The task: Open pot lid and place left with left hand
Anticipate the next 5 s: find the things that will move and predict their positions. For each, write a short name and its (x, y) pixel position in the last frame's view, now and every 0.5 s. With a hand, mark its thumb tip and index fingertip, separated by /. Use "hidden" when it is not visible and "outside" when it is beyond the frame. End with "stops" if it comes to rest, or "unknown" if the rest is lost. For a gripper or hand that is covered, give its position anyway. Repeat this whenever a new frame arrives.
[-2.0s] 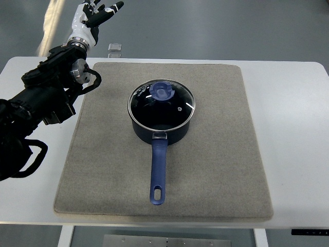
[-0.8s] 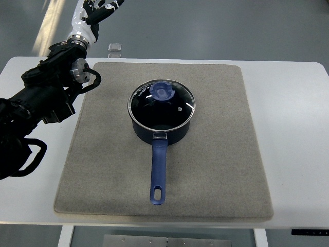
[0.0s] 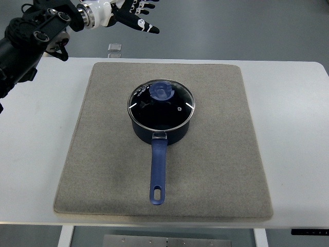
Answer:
white and black robot hand: (159, 32)/(155, 6) (159, 46)/(176, 7) (148, 66)/(177, 37) (137, 86)/(177, 66) (135, 93)/(178, 78) (135, 97)/(179, 86) (134, 101)/(180, 94) (135, 98)/(181, 91) stops

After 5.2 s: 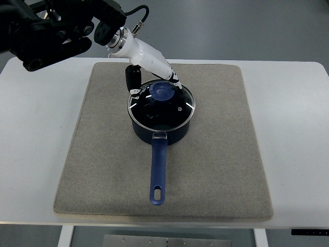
glass lid with blue knob: (161, 105) (161, 105) (161, 105) (161, 105) (156, 106) (159, 103) (159, 99) (148, 88) (125, 74) (97, 73) (72, 83)
white and black robot hand: (136, 97)/(181, 89) (135, 96)/(180, 89) (137, 96)/(179, 90) (141, 96)/(178, 91) (143, 98)/(171, 94) (145, 95)/(174, 91) (144, 91)/(172, 86) (134, 82)/(160, 76) (113, 71)/(135, 63) (86, 71)/(107, 63) (61, 81)/(81, 73)

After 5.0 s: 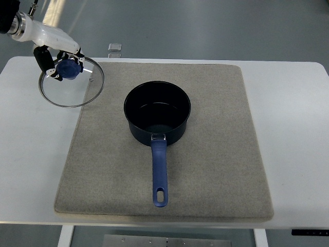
glass lid with blue knob: (71, 81) (73, 97) (86, 105) (97, 113) (102, 117) stops
white and black robot hand: (61, 80)/(81, 71) (63, 95)/(83, 87) (75, 103)/(95, 96) (87, 112)/(107, 104) (93, 116)/(115, 107) (93, 115)/(120, 102) (98, 101)/(131, 80) (120, 62)/(134, 33) (133, 32)/(125, 0) outside outside

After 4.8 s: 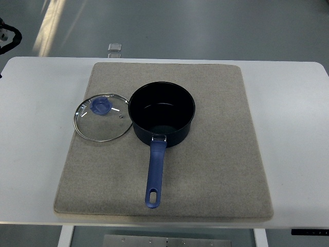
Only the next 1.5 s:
white and black robot hand: outside outside (45, 1)/(25, 0) (66, 1)/(47, 0)

